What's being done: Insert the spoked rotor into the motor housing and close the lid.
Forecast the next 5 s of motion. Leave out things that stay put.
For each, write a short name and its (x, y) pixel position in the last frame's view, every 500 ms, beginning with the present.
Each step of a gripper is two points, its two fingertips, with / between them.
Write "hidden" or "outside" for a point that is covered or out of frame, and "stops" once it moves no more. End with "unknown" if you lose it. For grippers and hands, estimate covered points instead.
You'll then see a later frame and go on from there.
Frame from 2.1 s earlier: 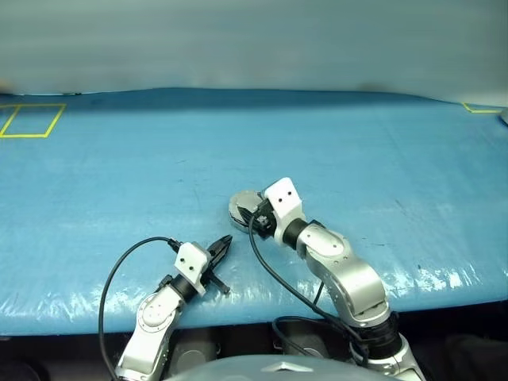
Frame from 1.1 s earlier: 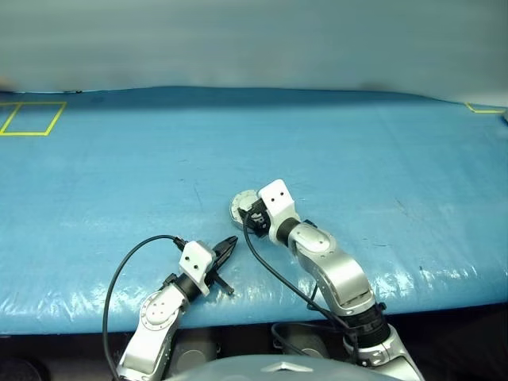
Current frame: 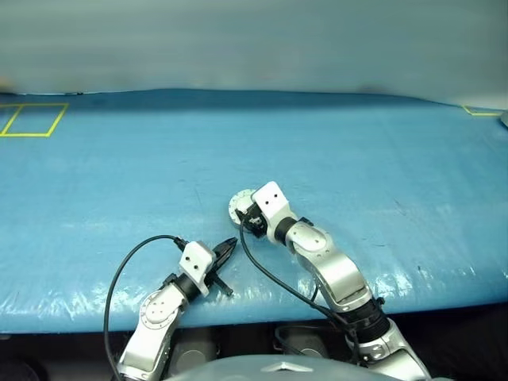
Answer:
left gripper: (234, 237)/(237, 239) (233, 236)/(236, 237) (228, 225)/(231, 227) (228, 204)/(229, 206) (233, 203)/(234, 206) (237, 204)/(238, 207) (239, 204)/(239, 207) (238, 202)/(238, 206) (233, 203)/(233, 207) (233, 201)/(233, 207) (221, 189)/(218, 196)
right gripper: (235, 210)/(240, 208) (236, 210)/(240, 209) (236, 210)/(240, 209) (235, 210)/(240, 209) (242, 212)/(255, 210) (252, 215)/(274, 211) (262, 215)/(284, 217) (260, 211)/(265, 223) (259, 207)/(261, 221) (256, 215)/(260, 229) (255, 215)/(259, 228)

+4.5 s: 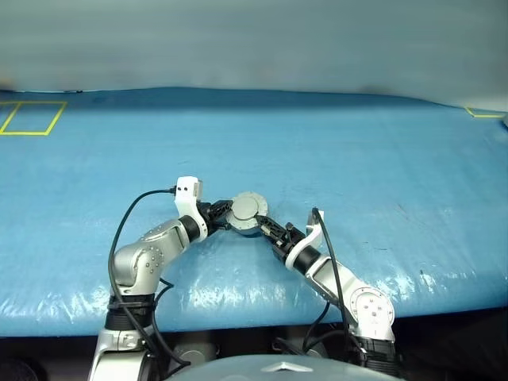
round silver lid: (247, 210) (247, 208) (248, 188) (237, 187) (229, 187) (224, 172) (220, 157) (222, 142) (223, 154) (211, 163) (215, 162)
round gray motor housing: (248, 216) (247, 214) (248, 192) (237, 191) (229, 192) (225, 177) (221, 162) (222, 147) (223, 160) (212, 169) (216, 167)
left gripper: (233, 201)/(233, 207) (221, 189)/(218, 196) (221, 191)/(221, 212) (226, 185)/(226, 211) (229, 180)/(227, 203) (226, 165)/(223, 185) (223, 150)/(220, 167) (226, 135)/(222, 151) (226, 149)/(221, 165) (188, 189)/(193, 194) (177, 215)/(206, 222)
right gripper: (256, 215)/(260, 229) (255, 215)/(259, 228) (256, 196)/(260, 210) (245, 194)/(250, 209) (237, 195)/(242, 210) (242, 202)/(258, 205) (246, 208)/(273, 199) (250, 214)/(283, 197) (248, 218)/(281, 202) (242, 221)/(273, 206) (251, 219)/(282, 207)

